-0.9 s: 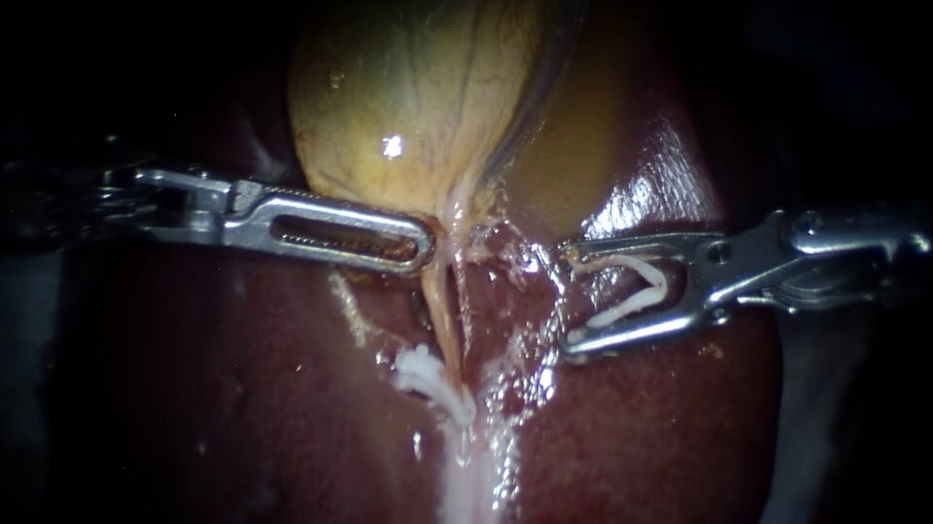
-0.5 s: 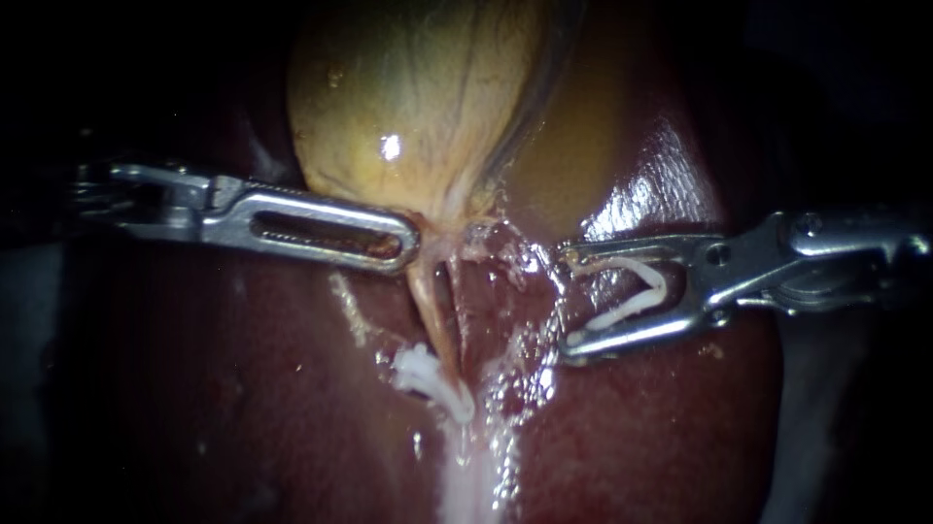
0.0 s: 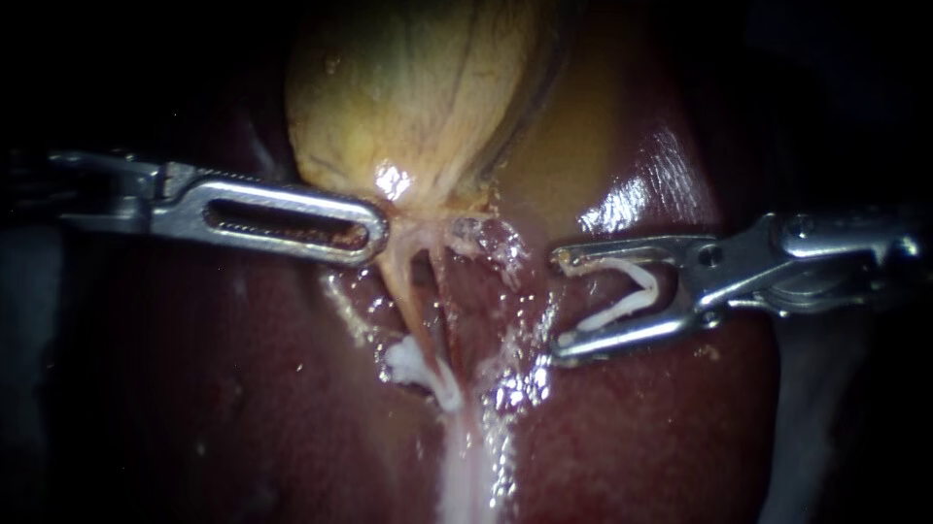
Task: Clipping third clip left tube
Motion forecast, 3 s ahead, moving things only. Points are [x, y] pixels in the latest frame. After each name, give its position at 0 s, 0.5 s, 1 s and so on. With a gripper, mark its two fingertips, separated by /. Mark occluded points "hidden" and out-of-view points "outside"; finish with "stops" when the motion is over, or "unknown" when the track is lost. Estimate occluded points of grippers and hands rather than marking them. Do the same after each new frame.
white surgical clip: [615, 294] [544, 298] [475, 313] [415, 325] [381, 325] [376, 307] [372, 293]
right gripper: [554, 258]/[553, 354] [484, 262]/[475, 354] [434, 272]/[408, 368] [375, 289]/[349, 377] [332, 297]/[316, 366] [322, 287]/[313, 331] [313, 279]/[311, 303]

